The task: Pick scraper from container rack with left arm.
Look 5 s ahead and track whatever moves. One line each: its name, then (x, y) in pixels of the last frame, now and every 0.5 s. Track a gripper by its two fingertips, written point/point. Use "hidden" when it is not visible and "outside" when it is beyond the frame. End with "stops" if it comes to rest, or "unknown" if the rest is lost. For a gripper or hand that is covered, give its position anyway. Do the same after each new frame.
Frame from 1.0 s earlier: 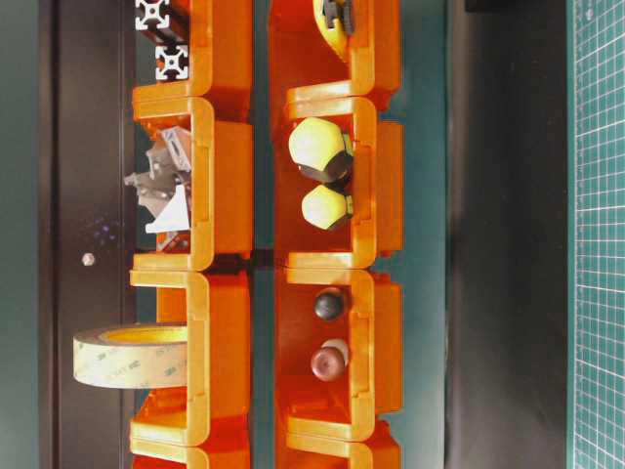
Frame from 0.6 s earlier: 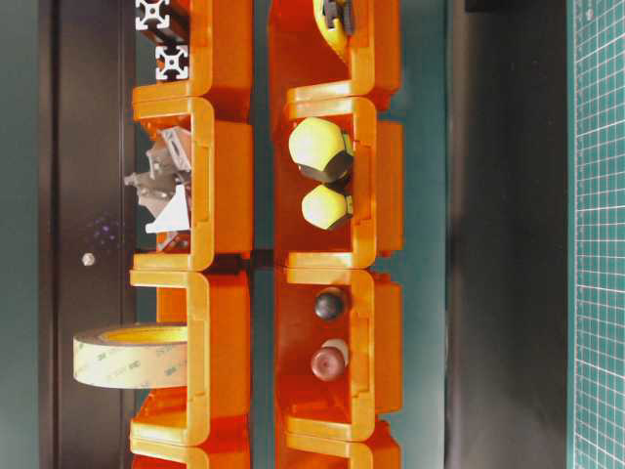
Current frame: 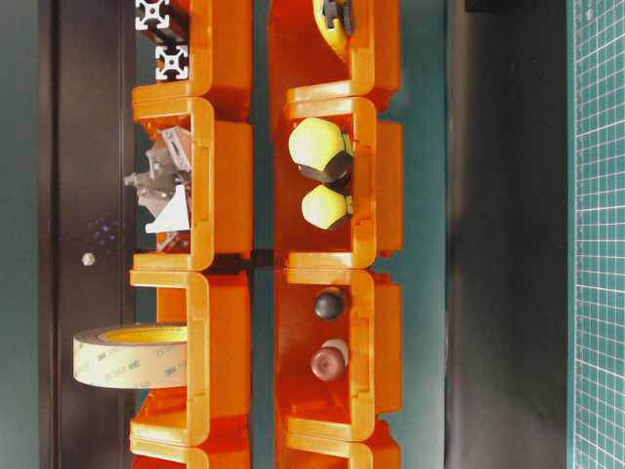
scraper with wooden handle: hidden hidden hidden hidden hidden hidden hidden hidden (293, 325) (450, 175) (490, 174)
black robot gripper: outside outside outside outside outside outside outside outside outside (377, 194)/(414, 221) (416, 192)/(455, 219)

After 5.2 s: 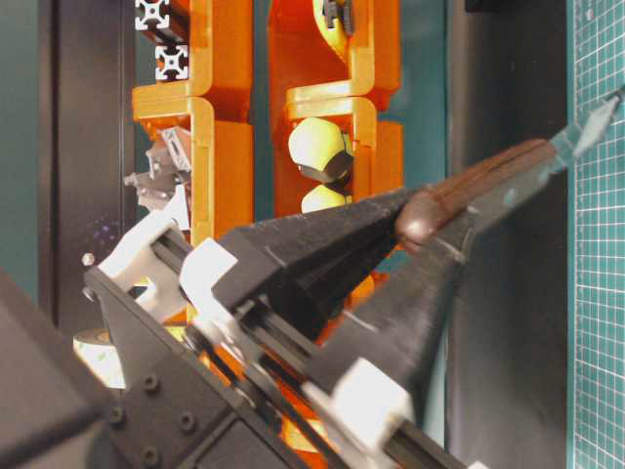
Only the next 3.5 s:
scraper with wooden handle: (506, 174) (557, 200) (591, 180) (620, 147) stops
black robot gripper: (432, 191)/(472, 218) (454, 243)/(559, 252) outside outside outside outside outside outside

